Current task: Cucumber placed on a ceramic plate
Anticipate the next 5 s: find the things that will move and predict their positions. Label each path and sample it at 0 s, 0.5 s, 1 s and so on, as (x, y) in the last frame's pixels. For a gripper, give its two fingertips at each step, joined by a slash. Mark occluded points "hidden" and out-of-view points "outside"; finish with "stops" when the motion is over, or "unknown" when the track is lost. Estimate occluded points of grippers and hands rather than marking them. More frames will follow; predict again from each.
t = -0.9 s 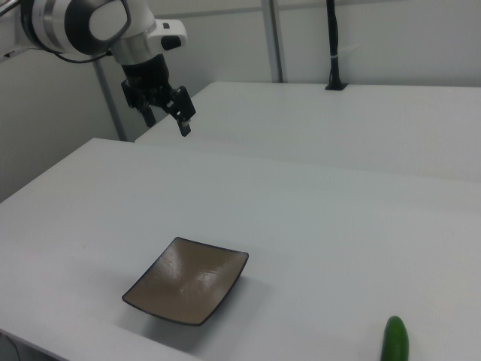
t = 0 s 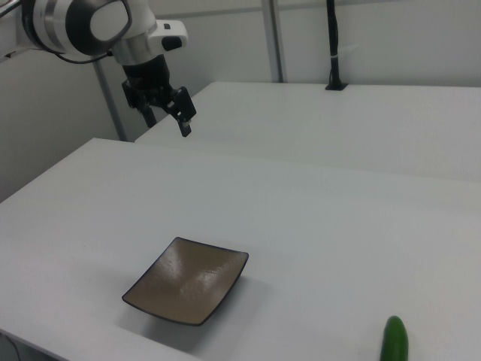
green cucumber: (395, 347) (395, 347) (395, 347) (395, 347) (395, 347) (395, 347) (395, 347) (394, 347) (394, 347) (353, 307) (305, 261)
gripper: (186, 134)/(154, 126) (186, 134)/(154, 127) (191, 144)/(151, 144) (202, 152)/(161, 150) (273, 175)/(230, 172) (373, 250)/(325, 242) (407, 317)/(358, 305) (416, 355)/(367, 339) outside/(380, 356) outside/(384, 355) (372, 292)/(348, 287)

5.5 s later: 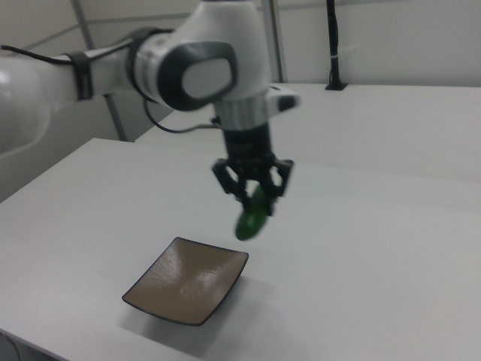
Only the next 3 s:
green cucumber: (254, 212) (198, 208) (178, 229) (181, 265) (185, 288) (190, 287) (196, 286)
gripper: (274, 214)/(252, 213) (203, 202)/(183, 200) (192, 233)/(174, 231) (194, 274)/(176, 271) (201, 280)/(167, 272) (206, 219)/(172, 211) (185, 154)/(150, 148)

